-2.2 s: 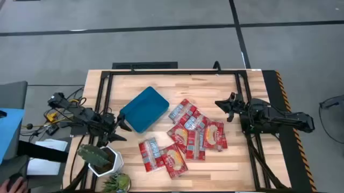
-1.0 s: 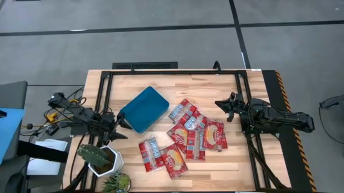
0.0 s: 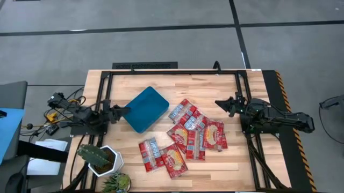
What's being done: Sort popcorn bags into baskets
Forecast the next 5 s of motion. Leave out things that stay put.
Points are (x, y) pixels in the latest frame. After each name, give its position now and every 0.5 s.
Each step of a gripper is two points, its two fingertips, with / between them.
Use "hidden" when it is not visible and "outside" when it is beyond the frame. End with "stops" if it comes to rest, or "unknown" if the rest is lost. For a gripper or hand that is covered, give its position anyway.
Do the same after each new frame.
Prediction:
robot's left gripper: (131, 107)/(130, 109) (127, 104)/(123, 106) (149, 123)/(151, 133) (152, 153)/(149, 163) (156, 154)/(149, 161) (156, 155)/(148, 161) (155, 152)/(147, 157) (152, 155)/(147, 158) (151, 152)/(151, 152) (157, 155)/(157, 155) (151, 157)/(158, 162)
robot's right gripper: (215, 102)/(215, 101) (218, 101)/(218, 101) (218, 104)/(217, 103) (217, 109)/(216, 106) (217, 110)/(216, 106) (217, 110)/(216, 106) (217, 110)/(216, 107) (217, 110)/(216, 107) (217, 109)/(216, 107) (217, 109)/(216, 107) (216, 113)/(216, 109)

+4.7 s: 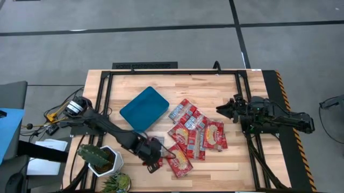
red popcorn bag: (153, 151) (154, 152) (154, 153) (156, 156) (157, 157) (157, 157) (157, 158) (156, 161) (156, 161) (155, 163) (155, 165)
robot's left gripper: (154, 160)/(155, 162) (151, 152)/(160, 156) (150, 157)/(160, 160) (154, 160)/(155, 160) (156, 160)/(156, 160) (161, 164)/(161, 164) (159, 158)/(159, 158) (158, 153)/(160, 154) (153, 152)/(161, 160) (148, 152)/(156, 161) (148, 158)/(150, 160)

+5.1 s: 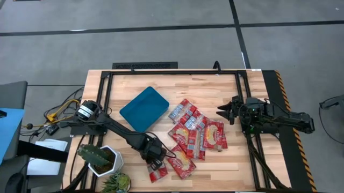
red popcorn bag: (155, 165) (160, 163) (160, 157) (166, 126) (157, 106) (154, 102) (154, 103) stops
robot's left gripper: (151, 159)/(152, 160) (157, 158)/(157, 158) (156, 155)/(156, 155) (158, 125)/(158, 125) (150, 97)/(150, 97) (148, 97)/(148, 97) (149, 99)/(150, 99) (152, 97)/(158, 100) (179, 105)/(181, 113) (188, 127)/(187, 135) (188, 136)/(184, 144)

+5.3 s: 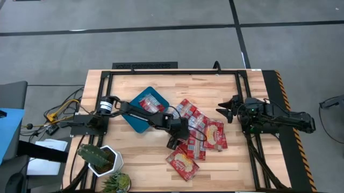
robot's left gripper: (184, 135)/(181, 142) (179, 138)/(178, 138) (181, 137)/(181, 137) (182, 135)/(181, 136) (183, 130)/(177, 140) (178, 131)/(173, 139) (174, 136)/(174, 136) (180, 134)/(180, 134) (182, 129)/(182, 129) (175, 123)/(176, 125) (170, 123)/(175, 131)

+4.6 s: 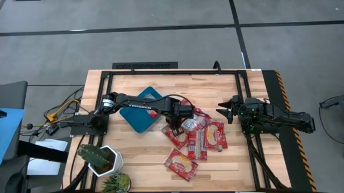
red popcorn bag: (177, 135) (177, 135) (177, 135) (179, 137) (178, 136) (174, 133) (171, 130) stops
robot's left gripper: (174, 121)/(176, 125) (169, 123)/(174, 131) (166, 129)/(170, 134) (172, 134)/(172, 134) (174, 131)/(174, 131) (170, 119)/(170, 119) (176, 123)/(178, 128) (170, 134)/(175, 139) (168, 146)/(175, 148) (165, 142)/(170, 140) (165, 140)/(171, 138)
robot's right gripper: (216, 110)/(218, 105) (216, 110)/(218, 105) (216, 110)/(218, 105) (216, 110)/(218, 105) (216, 110)/(218, 105) (216, 110)/(218, 105) (216, 112)/(218, 106) (210, 122)/(210, 116) (197, 124)/(198, 117) (188, 128)/(188, 120) (184, 131)/(184, 123)

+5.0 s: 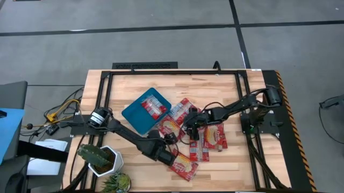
red popcorn bag: (170, 129) (171, 130) (175, 131) (178, 132) (179, 133) (176, 128) (165, 119) (154, 115) (144, 110) (143, 112) (141, 115)
red popcorn bag: (199, 146) (199, 146) (200, 148) (201, 149) (203, 152) (205, 154) stops
robot's left gripper: (165, 140)/(171, 138) (170, 139)/(175, 136) (172, 136)/(175, 134) (176, 137)/(176, 137) (184, 143)/(184, 143) (182, 137)/(182, 137) (161, 123)/(161, 123) (153, 123)/(153, 123) (145, 120)/(145, 120) (141, 118)/(141, 118) (141, 118)/(141, 118)
robot's right gripper: (184, 131)/(184, 123) (183, 136)/(182, 128) (182, 138)/(181, 130) (186, 138)/(184, 130) (193, 125)/(192, 116) (196, 119)/(195, 111) (196, 118)/(195, 109) stops

